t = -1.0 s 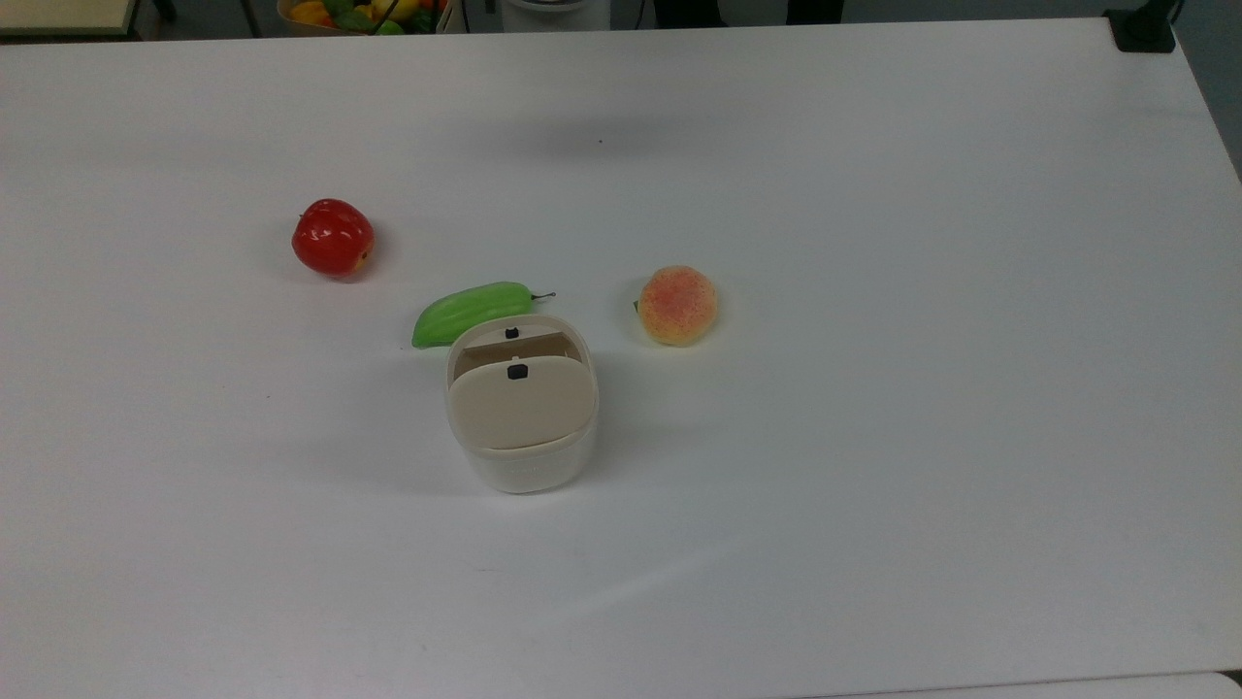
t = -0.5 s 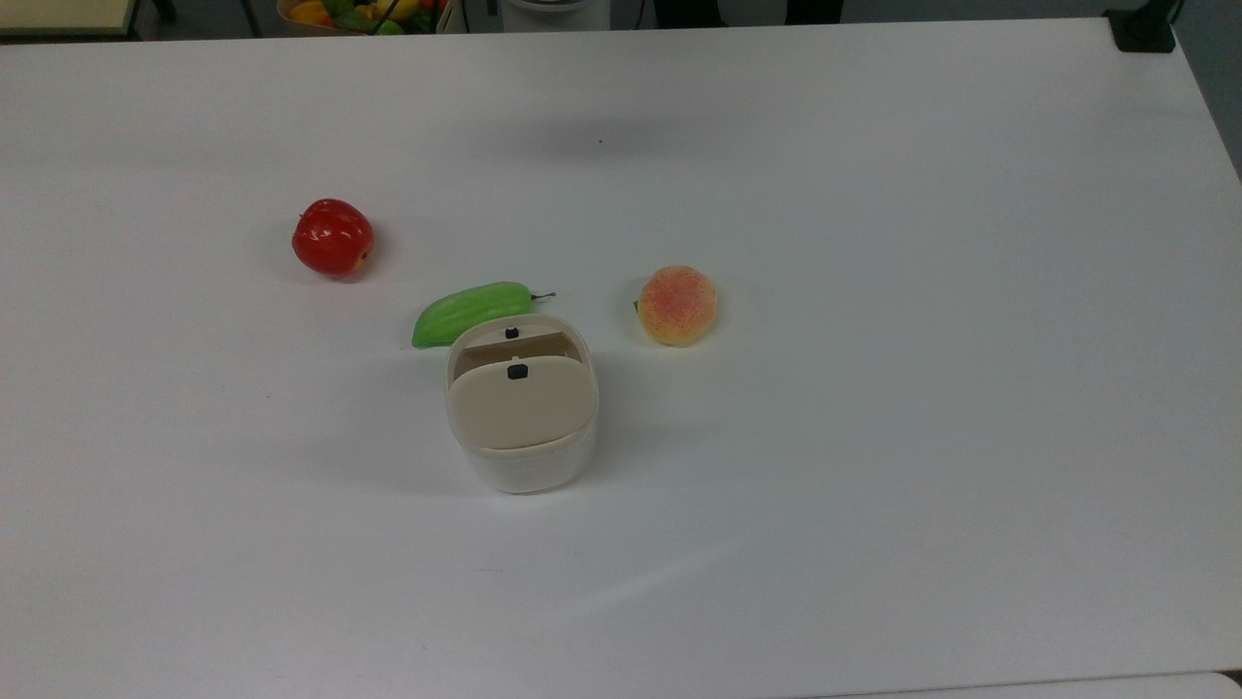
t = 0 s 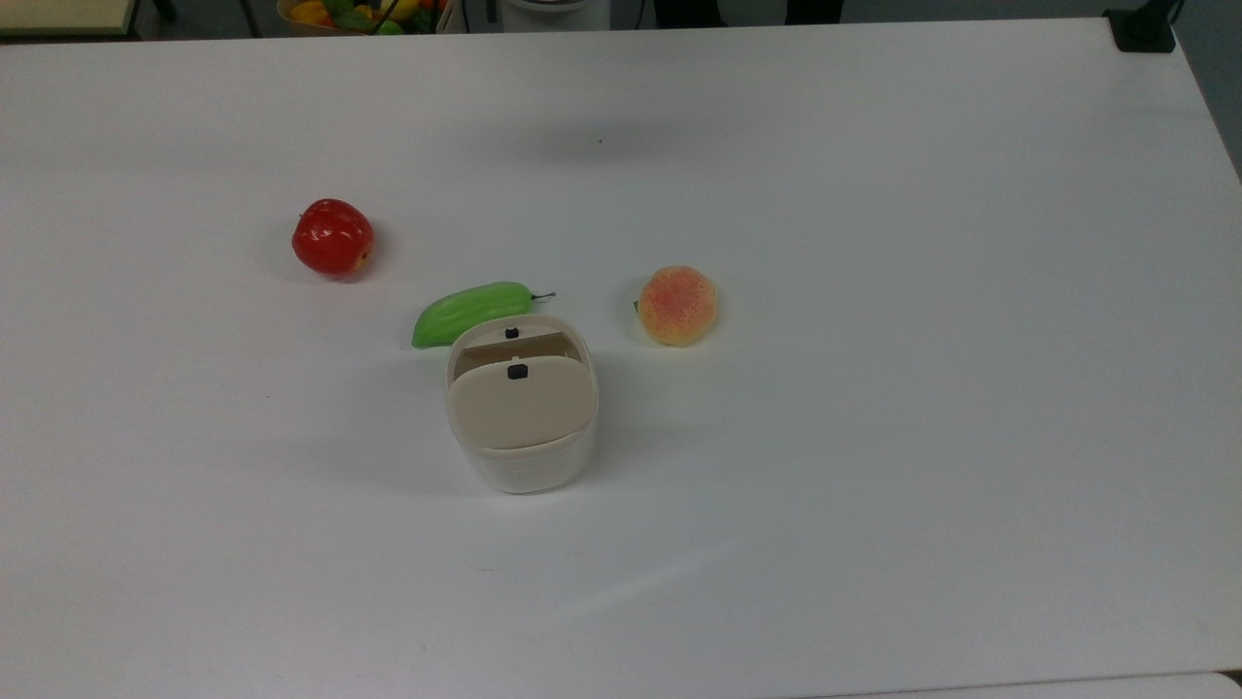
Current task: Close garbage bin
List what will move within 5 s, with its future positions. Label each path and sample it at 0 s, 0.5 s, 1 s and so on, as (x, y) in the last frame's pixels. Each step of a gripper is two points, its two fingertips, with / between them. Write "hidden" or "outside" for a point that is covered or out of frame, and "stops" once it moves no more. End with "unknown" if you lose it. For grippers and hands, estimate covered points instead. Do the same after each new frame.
beige garbage bin lid: (522, 404) (522, 404) (522, 404) (522, 404) (522, 404) (522, 404) (522, 404) (520, 389) stops
gripper: (386, 10)/(492, 21) (425, 30)/(461, 33) (454, 78)/(455, 78) (455, 183)/(457, 183) (448, 293)/(449, 293) (482, 371)/(483, 370) (501, 393)/(502, 393) (512, 379)/(514, 379) (519, 344)/(520, 344) stops

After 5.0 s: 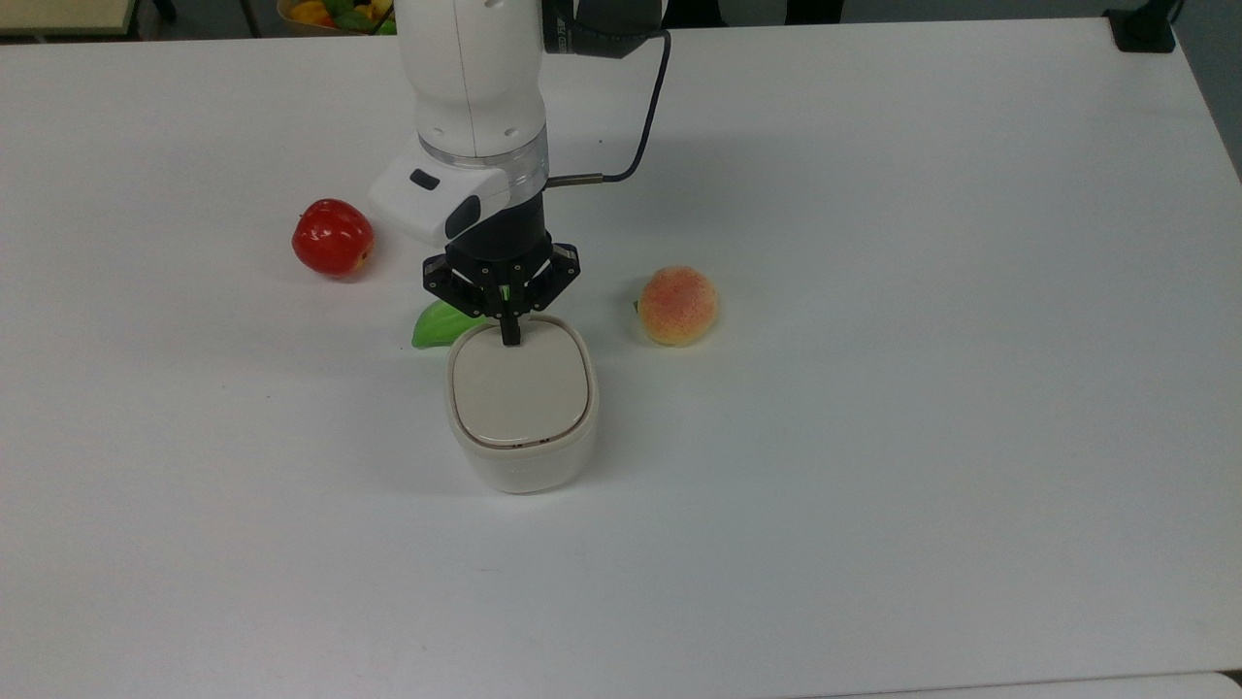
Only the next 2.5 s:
gripper: (513, 343)/(514, 343) (514, 343)/(514, 343) (512, 343)/(513, 343) (505, 271)/(506, 271) (492, 123)/(493, 123) (486, 40)/(488, 40)

